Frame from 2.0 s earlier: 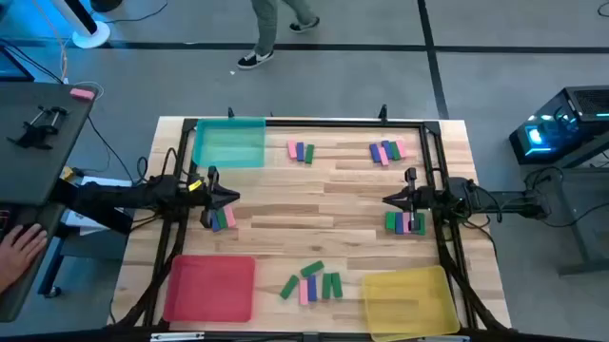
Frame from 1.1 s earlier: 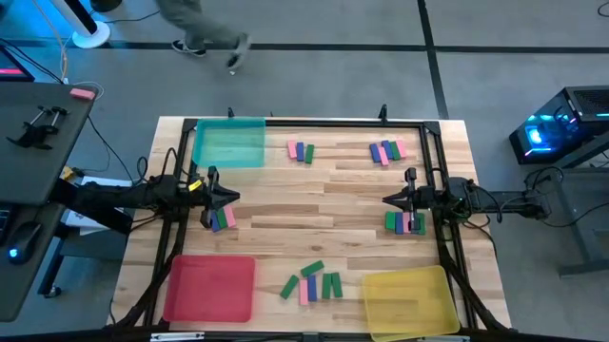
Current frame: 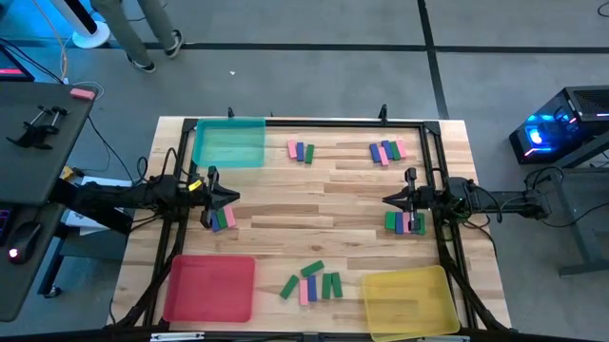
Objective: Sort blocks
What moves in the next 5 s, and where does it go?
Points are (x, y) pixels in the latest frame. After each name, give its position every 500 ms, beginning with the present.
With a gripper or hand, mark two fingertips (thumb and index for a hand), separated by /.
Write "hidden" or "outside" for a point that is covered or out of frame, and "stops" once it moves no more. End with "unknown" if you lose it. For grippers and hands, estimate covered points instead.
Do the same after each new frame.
robot's left gripper: (240, 196)/(240, 197) (240, 196)/(240, 197) (232, 181)/(231, 183) (233, 148)/(233, 149) (262, 139)/(262, 140) (261, 139)/(262, 140) (289, 196)/(288, 202) (318, 244)/(315, 260) (315, 257)/(318, 273) stops
robot's right gripper: (382, 200)/(382, 200) (382, 200)/(382, 200) (382, 200)/(382, 200) (382, 200)/(382, 200) (394, 186)/(394, 186) (403, 148)/(403, 148) (381, 137)/(382, 134) (390, 145)/(393, 134) stops

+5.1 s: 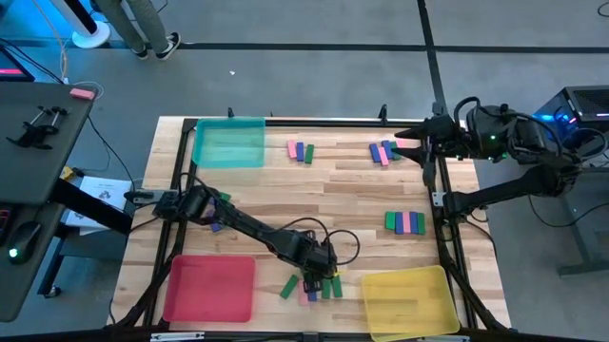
green block: hidden hidden (312, 259) hidden hidden (245, 148) stops
robot's left gripper: (316, 257)/(319, 272) (314, 261)/(315, 266) (317, 238)/(318, 241) (257, 127)/(260, 130) (240, 127)/(243, 128) (235, 132)/(242, 136) (269, 133)/(275, 141) (285, 201)/(287, 215) (226, 183)/(230, 194) (218, 187)/(217, 197) (229, 187)/(226, 197)
robot's right gripper: (391, 148)/(393, 136) (390, 146)/(392, 134) (390, 145)/(392, 133) (389, 140)/(391, 128) (389, 134)/(391, 123) (389, 134)/(391, 124) (389, 135)/(391, 124) (389, 139)/(390, 128) (386, 142)/(387, 132) (367, 147)/(369, 136) (370, 145)/(371, 134)

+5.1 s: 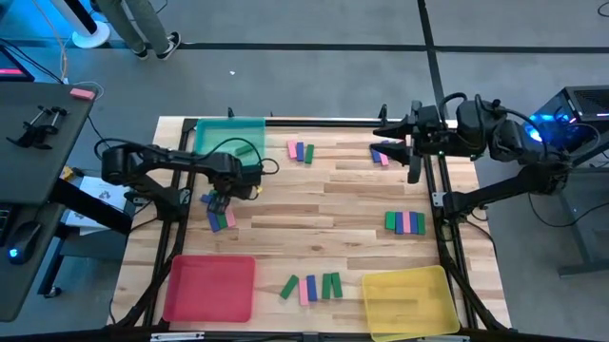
green block: (220, 196) (218, 194) (217, 192) (216, 190) (217, 192) (218, 195) (238, 166) (271, 117) (252, 128) hidden hidden
robot's left gripper: (227, 188)/(223, 198) (233, 189)/(228, 199) (231, 190)/(227, 200) (225, 183)/(222, 193) (224, 184)/(221, 195) (221, 190)/(220, 193) (251, 160)/(251, 163) (275, 116)/(276, 119) (242, 129)/(244, 132) (237, 130)/(244, 140) (292, 143)/(297, 156)
robot's right gripper: (370, 145)/(371, 134) (370, 145)/(371, 134) (369, 146)/(371, 135) (369, 146)/(371, 136) (369, 145)/(371, 134) (369, 144)/(371, 134) (370, 143)/(372, 133) (384, 130)/(385, 118) stops

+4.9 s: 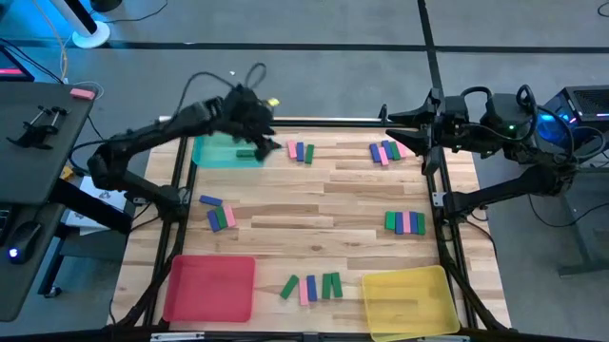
green block: (390, 220) (390, 220) (390, 220) (390, 220) (390, 220) (390, 220) (387, 221) (384, 222) (385, 221) (375, 215) (351, 202)
robot's left gripper: (278, 136)/(284, 149) (340, 184)/(344, 200) (330, 187)/(332, 203) (307, 181)/(305, 196) (301, 175)/(299, 191) (301, 174)/(299, 190) (301, 174)/(299, 190) (296, 173)/(294, 190) (283, 164)/(280, 181) (283, 163)/(280, 180) (267, 145)/(267, 163)
robot's right gripper: (385, 130)/(386, 118) (384, 133)/(385, 121) (383, 187)/(384, 179) (397, 195)/(406, 192) (392, 225)/(404, 223) (383, 219)/(398, 221) (380, 221)/(395, 224) (375, 222)/(389, 226) (379, 224)/(389, 226) (383, 222)/(387, 223) (349, 206)/(352, 204)

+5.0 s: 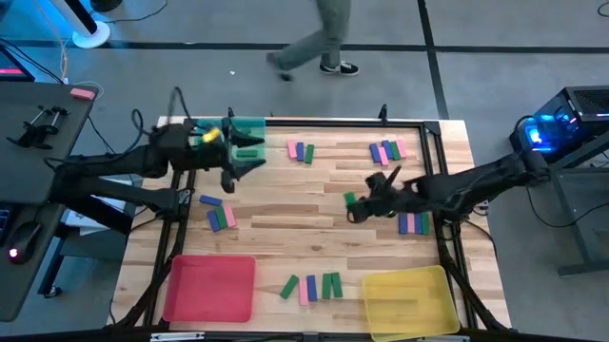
green block: (351, 202) (325, 219) (305, 223) (304, 226) (304, 228) (303, 230) (293, 218) (249, 152) hidden hidden (222, 152)
hand on the right: outside outside (449, 2)/(442, 10) (491, 13)/(481, 25) (522, 39)/(513, 52) (538, 87)/(530, 98) (540, 139)/(532, 148) (601, 277)/(586, 284) outside outside outside
robot's left gripper: (267, 145)/(267, 163) (290, 191)/(286, 210) (304, 211)/(297, 229) (304, 221)/(297, 238) (307, 224)/(304, 231) (304, 228)/(304, 230) (296, 218)/(295, 220) (252, 152)/(253, 154) (221, 148)/(223, 149) (218, 145)/(220, 146) (220, 126)/(229, 131)
robot's right gripper: (349, 206)/(352, 204) (326, 227)/(326, 225) (308, 227)/(307, 225) (307, 228)/(307, 226) (307, 228)/(307, 226) (305, 228)/(305, 225) (310, 211)/(308, 208) (334, 210)/(335, 203) (331, 205)/(336, 196) (341, 214)/(347, 204) (345, 221)/(351, 210)

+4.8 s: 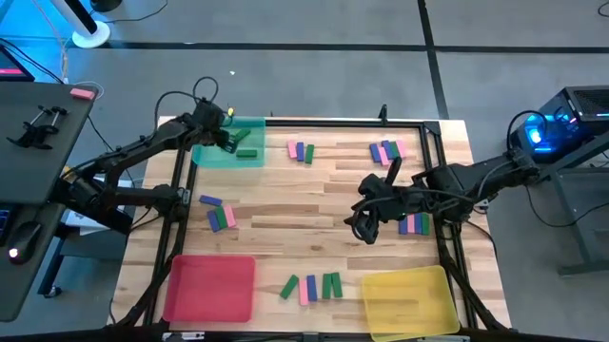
robot's left gripper: (221, 133)/(227, 136) (251, 128)/(258, 130) (260, 161)/(264, 165) (235, 124)/(239, 131) (230, 129)/(236, 138) (274, 141)/(281, 149) (314, 151)/(320, 156) (309, 144)/(315, 148) (310, 142)/(315, 146) (309, 146)/(317, 152) (309, 142)/(321, 150)
robot's right gripper: (345, 220)/(351, 209) (346, 219)/(352, 208) (349, 198)/(359, 191) (308, 160)/(318, 157) (300, 153)/(310, 150) (354, 147)/(366, 148) (355, 162)/(367, 161) stops

